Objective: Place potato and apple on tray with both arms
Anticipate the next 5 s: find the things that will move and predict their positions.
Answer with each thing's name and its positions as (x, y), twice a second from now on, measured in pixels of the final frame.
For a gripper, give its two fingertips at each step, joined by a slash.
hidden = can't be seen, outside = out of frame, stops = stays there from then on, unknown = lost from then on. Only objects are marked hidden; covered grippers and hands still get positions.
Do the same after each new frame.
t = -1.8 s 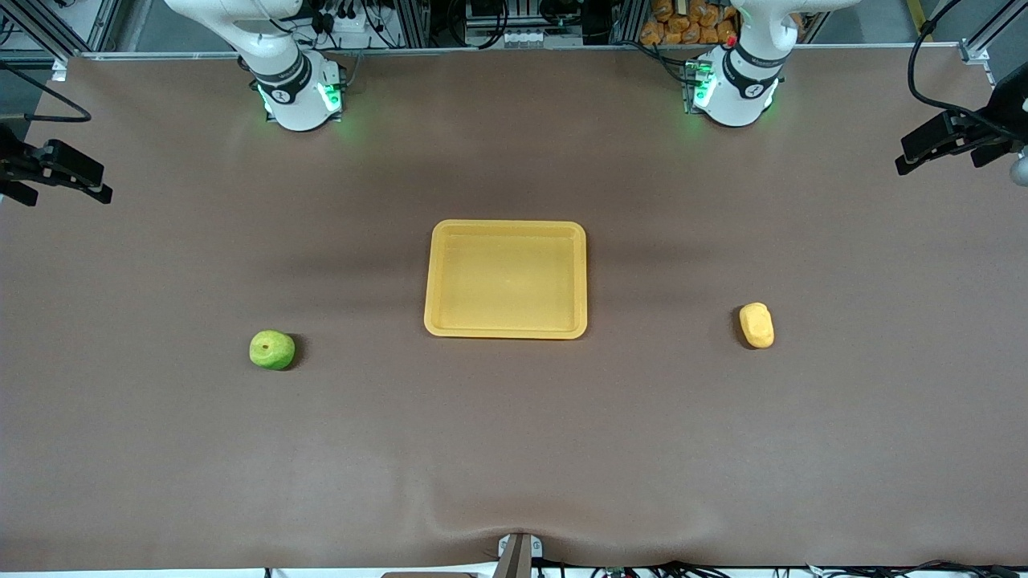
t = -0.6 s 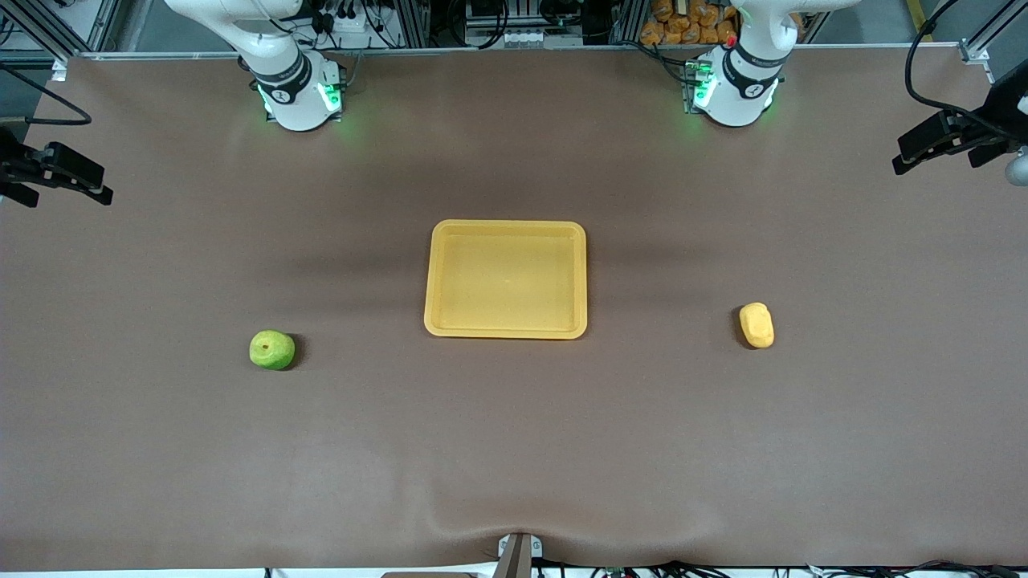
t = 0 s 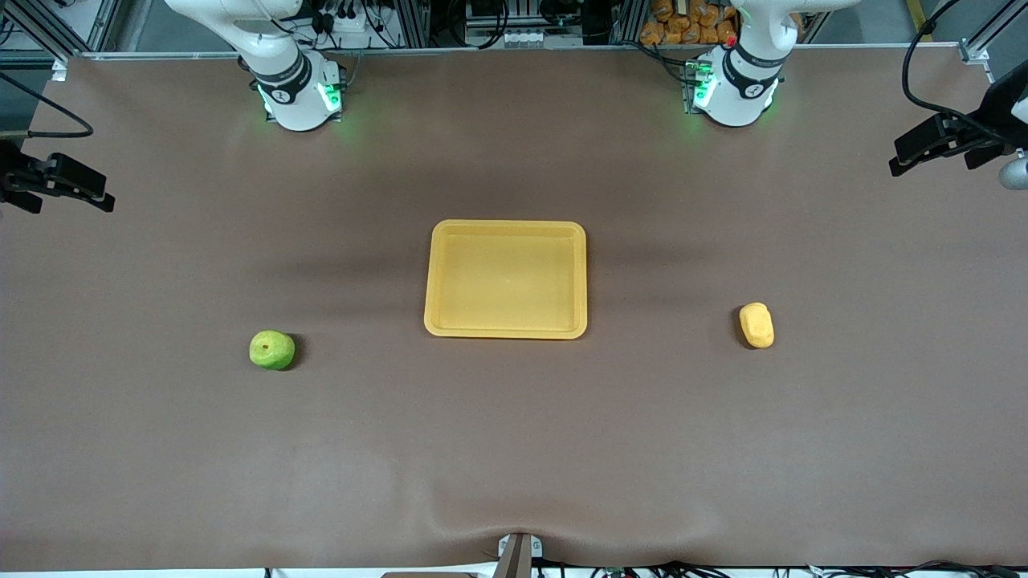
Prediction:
yellow potato: (757, 324) (757, 324) (757, 324) (757, 324) (757, 324) (757, 324) (757, 324) (757, 324) (757, 326) (758, 327) (724, 315)
robot's left gripper: (899, 174)/(971, 166) (895, 176)/(966, 168) (874, 205)/(940, 198) (830, 245)/(889, 240) (799, 278)/(853, 274) (779, 302)/(828, 299) (763, 315)/(809, 312) (749, 321)/(793, 319) (742, 326)/(783, 322) (746, 330)/(771, 328) (741, 323)/(767, 320)
robot's right gripper: (44, 208)/(111, 206) (51, 216)/(116, 215) (74, 240)/(136, 239) (93, 264)/(152, 262) (116, 287)/(172, 285) (129, 302)/(183, 300) (145, 317)/(197, 316) (173, 329)/(221, 328) (190, 341)/(235, 339) (203, 349)/(247, 347) (224, 355)/(267, 353)

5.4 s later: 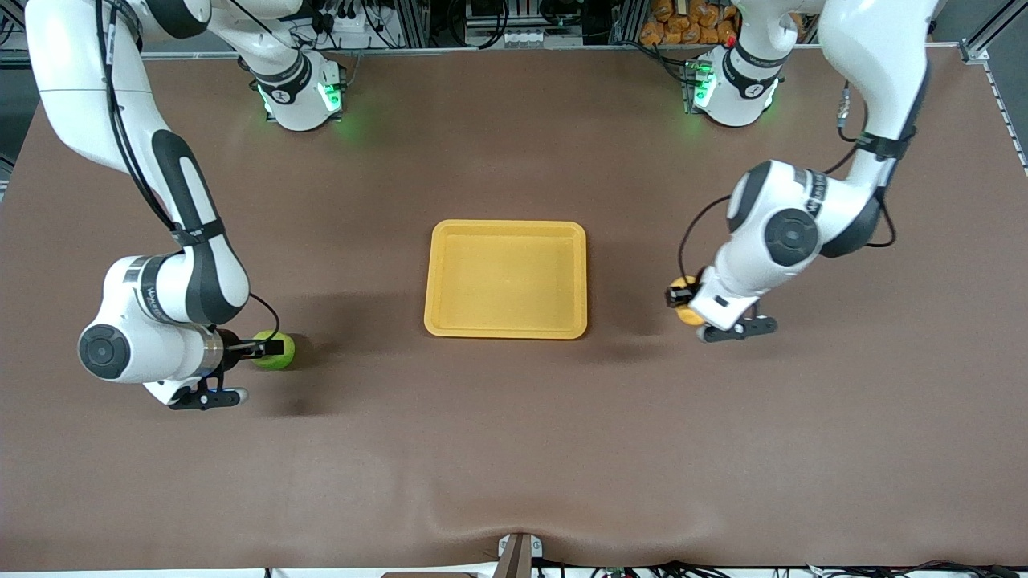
green apple: (271, 350) (271, 350) (269, 350) (267, 350) (257, 349) (272, 343) (330, 327) (389, 311) (425, 299) (437, 294) hidden
yellow potato: (689, 302) (613, 289) hidden hidden (562, 287) stops
robot's left gripper: (678, 305)/(704, 301) (607, 284)/(634, 281) (557, 279)/(583, 277) (552, 287)/(576, 284) (545, 291)/(584, 287) (583, 290)/(631, 280) (697, 289)/(753, 274) (786, 280)/(851, 271) (862, 262)/(933, 255) (884, 217)/(954, 208) (878, 193)/(947, 185)
robot's right gripper: (237, 352)/(279, 349) (247, 353)/(289, 350) (254, 355)/(291, 353) (249, 355)/(286, 352) (236, 356)/(276, 351) (250, 351)/(292, 345) (310, 335)/(353, 333) (368, 314)/(410, 314) (408, 300)/(449, 302) (422, 292)/(460, 295) (429, 285)/(467, 287)

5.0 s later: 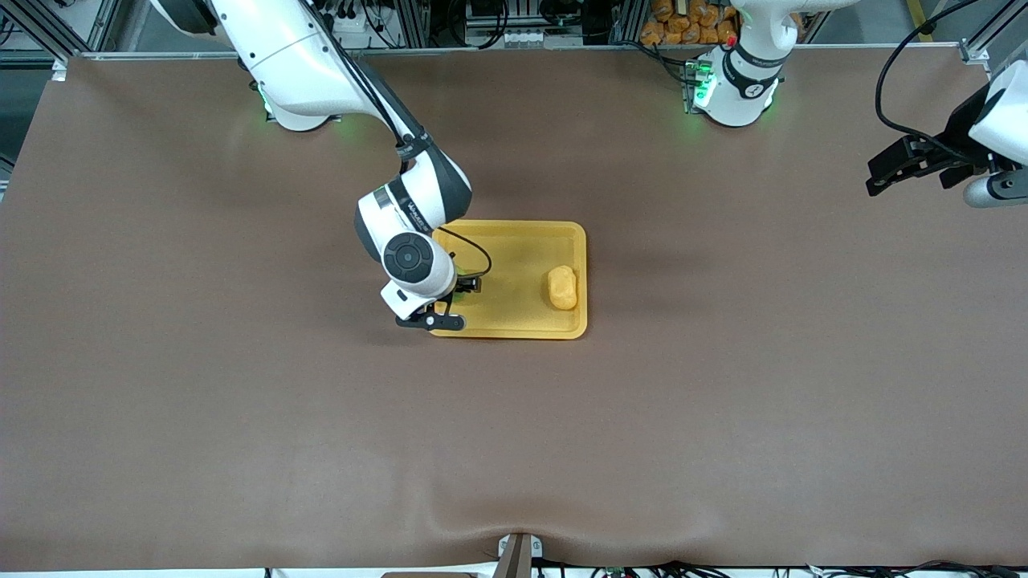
robot's left gripper: (877, 193)/(946, 185) (875, 192)/(944, 184) (876, 188)/(946, 180) (877, 188)/(946, 180) (874, 187)/(943, 179) (864, 182)/(931, 176) (862, 177)/(929, 170) stops
robot's right gripper: (430, 285)/(468, 287) (435, 282)/(475, 285) (434, 283)/(475, 287) (417, 289)/(463, 294) (360, 299)/(409, 309) (282, 294)/(332, 312) (188, 293)/(241, 308) (91, 251)/(150, 262) (77, 209)/(138, 218) (70, 185)/(134, 187) (31, 187)/(98, 185)

